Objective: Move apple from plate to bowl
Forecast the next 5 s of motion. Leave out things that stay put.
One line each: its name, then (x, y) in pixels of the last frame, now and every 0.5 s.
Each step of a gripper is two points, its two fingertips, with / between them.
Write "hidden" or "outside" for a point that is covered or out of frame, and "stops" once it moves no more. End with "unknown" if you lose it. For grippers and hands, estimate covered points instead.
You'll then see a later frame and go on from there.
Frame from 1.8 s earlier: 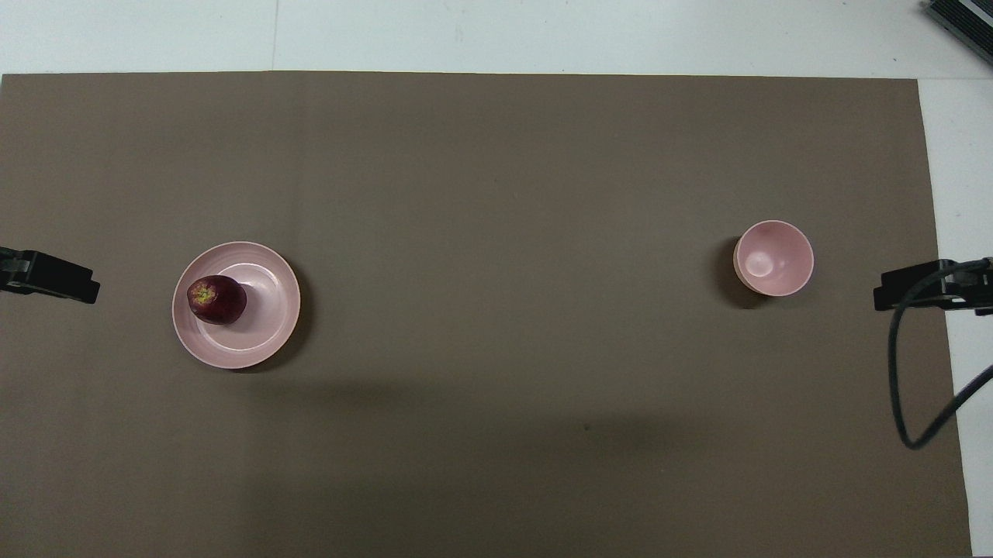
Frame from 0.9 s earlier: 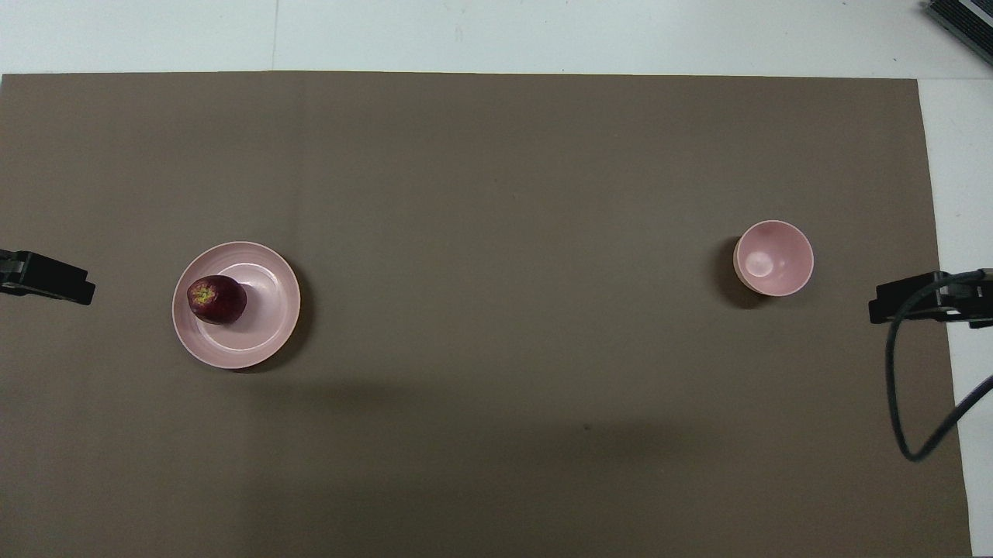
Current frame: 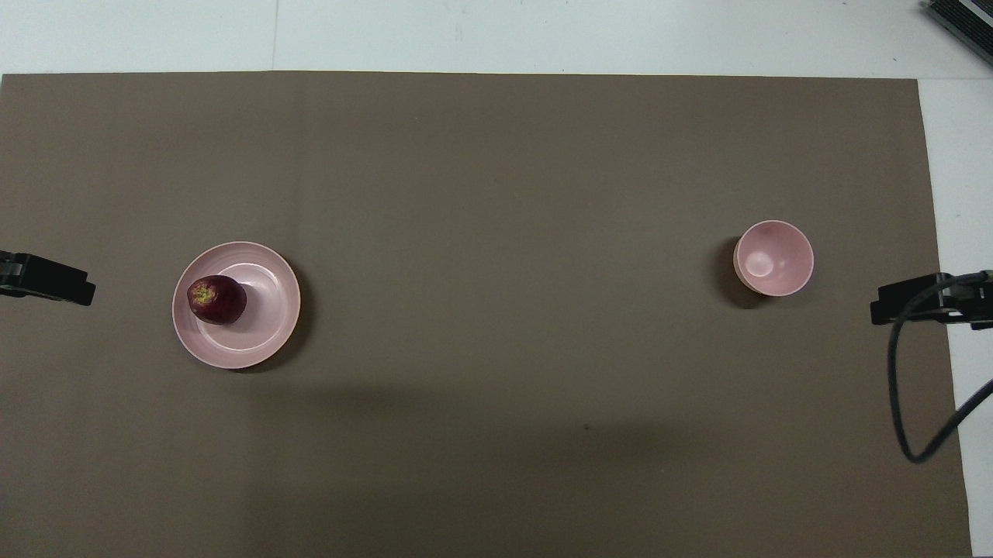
dark red apple: (217, 299) (217, 299) (217, 299) (217, 299) (217, 299) (217, 299) (217, 299) (221, 299) (227, 298) (260, 284) (329, 295)
robot's left gripper: (81, 293)/outside (82, 299)/outside (115, 303)/(32, 293) (160, 302)/(88, 293) (193, 308)/(129, 297) (224, 309)/(168, 297) (238, 305)/(183, 294) (239, 306)/(197, 296) (244, 306)/(202, 296) (280, 284)/(234, 285) (356, 268)/(315, 289)
robot's right gripper: (973, 319)/(880, 314) (975, 320)/(882, 314) (974, 324)/(881, 318) (974, 325)/(881, 319) (975, 324)/(883, 321) (978, 324)/(886, 321) (978, 326)/(885, 323) (978, 327)/(885, 325) (976, 334)/(884, 332) (956, 349)/(870, 344) (914, 365)/(850, 367)

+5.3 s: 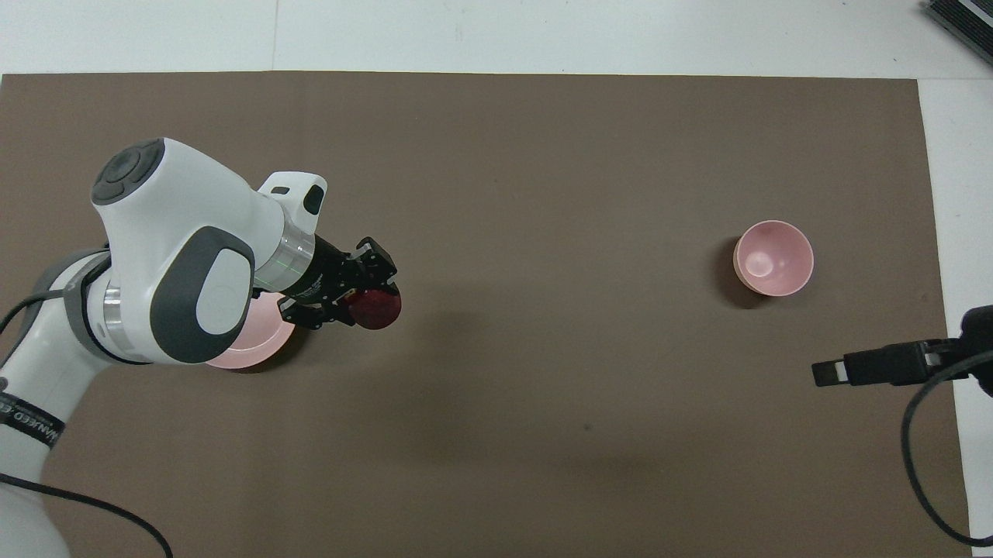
dark red apple: (371, 302) (454, 319) (541, 345) (628, 392) (692, 418) (731, 425) (752, 429) (758, 429) (759, 430) (766, 423) (778, 383)
robot's left gripper: (393, 289)/(355, 317) (475, 305)/(443, 347) (562, 316)/(533, 372) (649, 364)/(620, 424) (720, 390)/(689, 456) (760, 395)/(728, 461) (781, 398)/(750, 465) (785, 400)/(754, 467) (787, 379)/(749, 464) (706, 342)/(665, 411) (586, 290)/(540, 338)
robot's right gripper: (871, 371)/(818, 375) (845, 383)/(808, 379) (808, 380)/(796, 377) (770, 384)/(764, 386) (747, 396)/(738, 400) (747, 415)/(738, 417) (753, 428)/(746, 429) (750, 431)/(744, 430) (752, 432)/(744, 428) (764, 430)/(745, 429) (798, 390)/(756, 397)

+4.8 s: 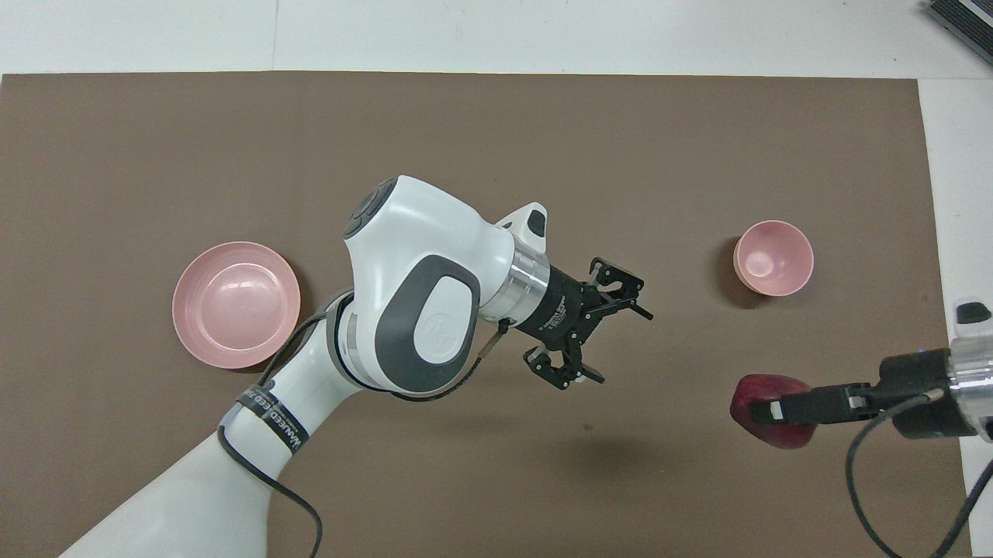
dark red apple: (774, 411) (783, 345) (789, 265) (781, 253) (779, 253) stops
robot's left gripper: (644, 314)/(601, 372) (505, 264)/(453, 296) (401, 190)/(346, 218) (267, 139)/(201, 162) (183, 161)/(106, 169) (140, 212)/(50, 215) (126, 246)/(35, 249) (123, 249)/(30, 250) (112, 243)/(17, 244) (120, 277)/(28, 278) (124, 280)/(33, 282)
robot's right gripper: (784, 410)/(753, 413) (806, 338)/(759, 353) (826, 248)/(779, 276) (811, 238)/(768, 267) (807, 241)/(765, 269) (806, 247)/(765, 273) (804, 251)/(764, 277) (810, 247)/(761, 278) (825, 246)/(768, 272) (871, 274)/(803, 295) (854, 290)/(777, 301)

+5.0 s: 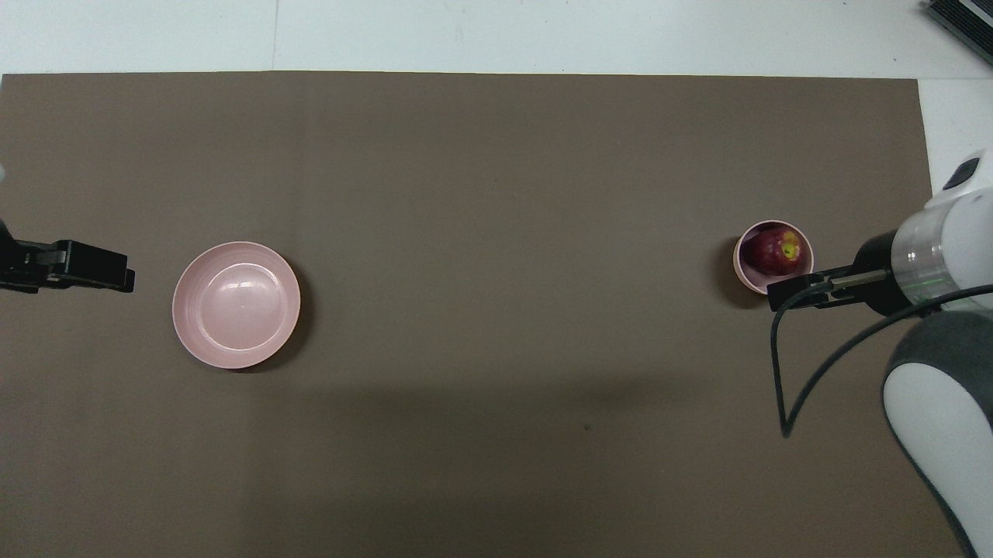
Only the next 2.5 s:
robot's right gripper: (854, 290)/(777, 301) (971, 316)/(877, 322) (962, 311)/(871, 317) (963, 311)/(871, 318) (991, 310)/(899, 321) outside/(901, 323)

